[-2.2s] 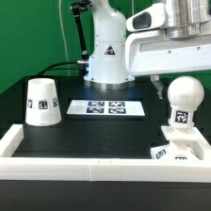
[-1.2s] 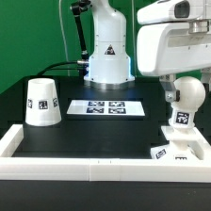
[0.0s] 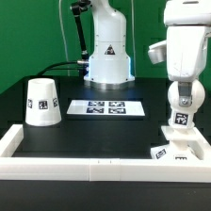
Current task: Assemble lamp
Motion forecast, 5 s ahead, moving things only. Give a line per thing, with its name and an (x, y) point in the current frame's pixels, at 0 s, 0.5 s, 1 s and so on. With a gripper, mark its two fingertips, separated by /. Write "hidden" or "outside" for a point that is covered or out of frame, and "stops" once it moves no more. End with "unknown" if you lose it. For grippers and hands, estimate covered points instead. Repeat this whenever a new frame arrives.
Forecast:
white lamp bulb: (185, 103) (185, 102) (185, 101) (182, 101) (177, 102) (179, 102) (181, 102) stops
gripper: (186, 105)/(190, 99) (181, 104)/(195, 99) (172, 102)/(200, 100) (165, 102)/(199, 101) (159, 101)/(194, 103) (163, 99)/(192, 104) (170, 97)/(188, 105) (175, 95)/(191, 105) (170, 97)/(200, 104) (164, 101)/(204, 103) (162, 103)/(204, 100)

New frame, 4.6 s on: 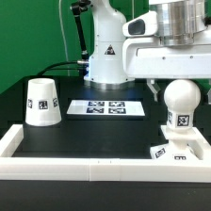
gripper: (163, 101)/(204, 102) (162, 104)/(203, 100) (163, 105)/(198, 98) (167, 107)/(188, 96) (181, 109)/(188, 97) (181, 109)/(187, 99) (177, 108)/(191, 100) (169, 106)/(196, 101) (163, 105)/(197, 104) (161, 104)/(197, 106) (166, 101)/(195, 107)

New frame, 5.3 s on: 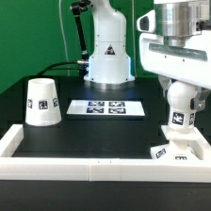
white lamp bulb: (184, 105) (181, 106) (182, 106) (181, 105) (181, 105) (180, 105) stops
gripper: (172, 100)/(195, 108) (179, 99)/(192, 109) (174, 99)/(202, 108) (165, 102)/(204, 106) (162, 104)/(204, 102) (163, 107)/(198, 101) (170, 108)/(194, 100) (180, 110)/(189, 100) (179, 111)/(177, 99) (178, 110)/(176, 100) (172, 109)/(183, 101)

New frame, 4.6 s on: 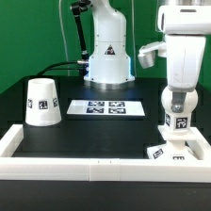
white lamp bulb: (178, 106) (180, 106) (181, 106) (180, 106) (179, 106) (182, 106) (184, 105) (188, 105) (193, 105) (179, 105) (175, 105)
white lamp base: (174, 149) (175, 149) (176, 148) (176, 148) (177, 148) (177, 149) (178, 148) (179, 146) (180, 144) (172, 147) (170, 148)
gripper: (178, 110)/(176, 100) (170, 109)/(185, 101) (165, 107)/(192, 103) (162, 105)/(195, 104) (162, 102)/(196, 106) (169, 101)/(197, 108) (178, 99)/(197, 109) (189, 98)/(196, 109) (199, 97)/(197, 108) (199, 95)/(202, 107) (197, 92)/(205, 104)

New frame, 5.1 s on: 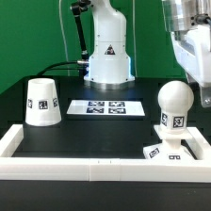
white lamp base: (170, 148) (170, 148) (171, 149) (172, 149) (173, 149) (173, 149) (173, 149) (173, 149) (173, 149) (174, 149) (175, 149)
gripper: (195, 93)/(206, 104) (180, 94)/(209, 102) (167, 96)/(207, 98) (165, 99)/(206, 96) (161, 101)/(197, 94) (167, 106)/(190, 96) (173, 108)/(183, 97) (173, 108)/(181, 98) (167, 106)/(188, 99) (163, 104)/(193, 101) (162, 101)/(197, 102)

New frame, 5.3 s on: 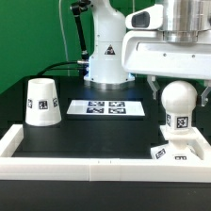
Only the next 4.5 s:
white lamp bulb: (179, 106) (180, 106) (179, 105) (177, 105) (174, 105) stops
white lamp base: (176, 149) (176, 148) (173, 147) (170, 147) stops
gripper: (163, 100)/(197, 104) (167, 99)/(196, 106) (172, 97)/(191, 106) (175, 96)/(194, 108) (174, 87)/(196, 97) (170, 69)/(200, 74) (123, 64)/(149, 67) (121, 67)/(146, 70) (104, 67)/(135, 71) (94, 66)/(124, 70)

